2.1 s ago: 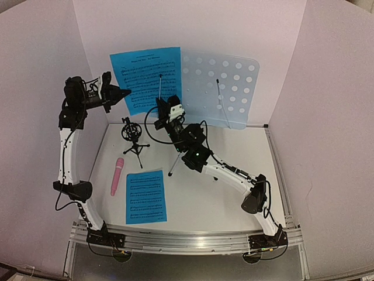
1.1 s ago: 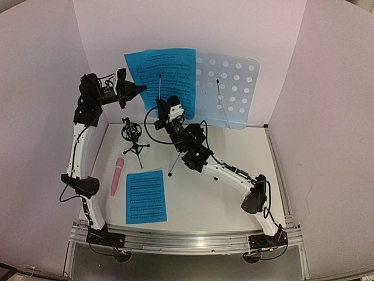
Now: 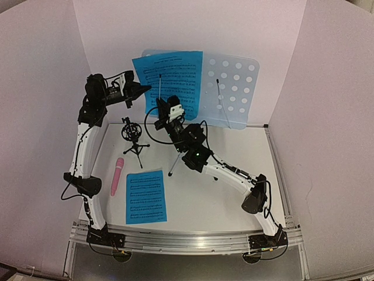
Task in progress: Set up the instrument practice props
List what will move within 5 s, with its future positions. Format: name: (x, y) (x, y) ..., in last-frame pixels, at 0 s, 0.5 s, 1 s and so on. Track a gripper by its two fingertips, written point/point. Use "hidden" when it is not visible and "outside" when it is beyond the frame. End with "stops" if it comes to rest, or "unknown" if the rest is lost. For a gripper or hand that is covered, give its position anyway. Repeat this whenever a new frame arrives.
left gripper: (151, 87)/(151, 86) (151, 86)/(151, 84) (151, 85)/(151, 84) (152, 85)/(151, 84) (153, 85)/(151, 84) (153, 86)/(148, 82) (152, 85)/(145, 76) (148, 80)/(144, 73) (146, 76)/(144, 72) (147, 76)/(146, 73) (148, 76)/(147, 74)

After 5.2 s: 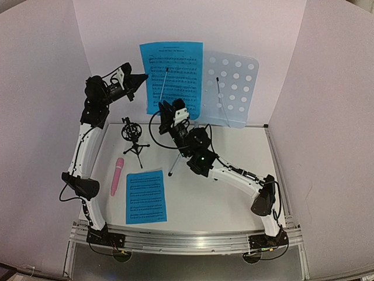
left gripper: (148, 76)/(148, 74) (148, 76)/(147, 74) (147, 76)/(145, 71) (136, 120)/(130, 111) (124, 164)/(115, 150) (125, 204)/(121, 192) (126, 209)/(129, 198) (128, 211)/(131, 198) (130, 210)/(131, 199) stops
right gripper: (159, 102)/(164, 100) (159, 102)/(164, 100) (159, 102)/(164, 100) (153, 141)/(158, 139) (148, 180)/(151, 178) (154, 189)/(156, 185) (158, 189)/(160, 182) (156, 181)/(158, 175) (154, 178)/(156, 173) (155, 181)/(156, 180) (160, 183)/(160, 181)

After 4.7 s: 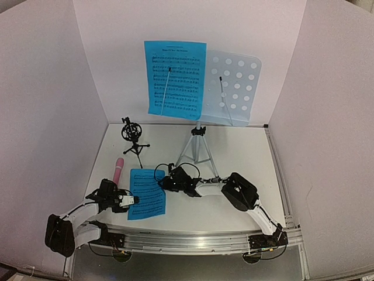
blue sheet music without title: (147, 194) (150, 192) (149, 191) (148, 187) (148, 180) (147, 177) (146, 175) (146, 173) (151, 165) (157, 158) (161, 153)
left gripper: (130, 208)/(132, 200) (130, 208)/(132, 198) (130, 189)/(127, 181) (130, 175)/(124, 168) (133, 174)/(125, 168) (132, 174)/(126, 169) (132, 173)/(128, 170) (131, 172)/(129, 171) (136, 164)/(134, 163) (140, 155)/(138, 154) (144, 150)/(142, 149)
right gripper: (158, 184)/(159, 182) (160, 182)/(161, 181) (157, 176)/(158, 175) (155, 170)/(156, 169) (159, 164)/(160, 162) (163, 162)/(164, 160) (167, 159)/(168, 158) (171, 158)/(172, 156) (174, 159)/(179, 152) (177, 161)/(185, 149) (180, 161)/(188, 149)

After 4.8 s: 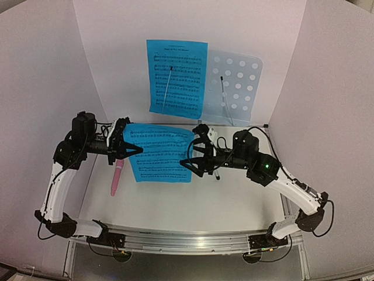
blue sheet music without title: (161, 153) (162, 154) (171, 143) (181, 130) (185, 121) (186, 111) (184, 105) (182, 103) (183, 101) (184, 99) (187, 98)
left gripper: (143, 150)/(141, 149) (146, 150)/(144, 149) (149, 151)/(145, 140) (158, 144)/(155, 132) (167, 134)/(165, 133) (170, 127)/(168, 126) (174, 115)/(172, 114) (174, 118)/(172, 117) (174, 117)/(173, 116) (177, 113)/(176, 112) (183, 109)/(182, 108)
right gripper: (179, 162)/(189, 147) (181, 159)/(185, 154) (189, 150)/(191, 149) (199, 138)/(201, 137) (204, 126)/(206, 125) (208, 105)/(210, 104) (213, 98)/(215, 96) (226, 97)/(231, 96) (221, 99)/(230, 97) (223, 99)/(227, 98) (222, 98)/(226, 97)

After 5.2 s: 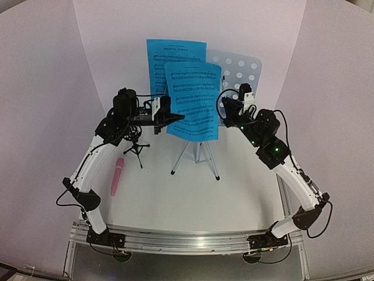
blue sheet music without title: (193, 101) (198, 90) (203, 82) (207, 80) (211, 83) (214, 82) (216, 82) (216, 82) (218, 83) stops
left gripper: (185, 117)/(183, 115) (190, 108)/(189, 107) (194, 103)/(192, 101) (196, 100)/(194, 99) (199, 102)/(197, 101) (200, 103)/(195, 98) (199, 101)/(192, 95) (193, 94)/(191, 92) (194, 92)/(193, 91) (197, 91)/(195, 90) (198, 92)/(197, 91)

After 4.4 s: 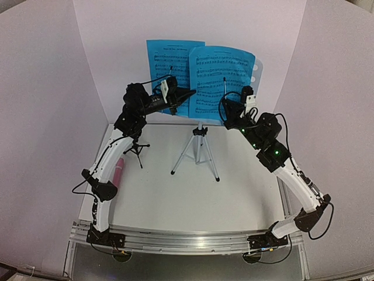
blue sheet music without title: (220, 83) (220, 83) (221, 83) (222, 84) (224, 86) (226, 86) stops
left gripper: (196, 91)/(195, 90) (197, 92)/(196, 91) (198, 93)/(197, 91) (200, 93)/(199, 92) (202, 94)/(200, 92) (203, 97)/(199, 92) (199, 102)/(195, 92) (194, 108)/(190, 91) (190, 114)/(186, 92) (189, 117)/(185, 95) (188, 118)/(185, 97)
right gripper: (222, 100)/(226, 98) (222, 100)/(226, 99) (221, 100)/(225, 99) (221, 100)/(225, 99) (222, 100)/(226, 98) (226, 99)/(235, 95) (233, 90)/(245, 86) (240, 79)/(256, 75) (247, 71)/(263, 67) (253, 68)/(262, 65) (258, 67)/(262, 66)

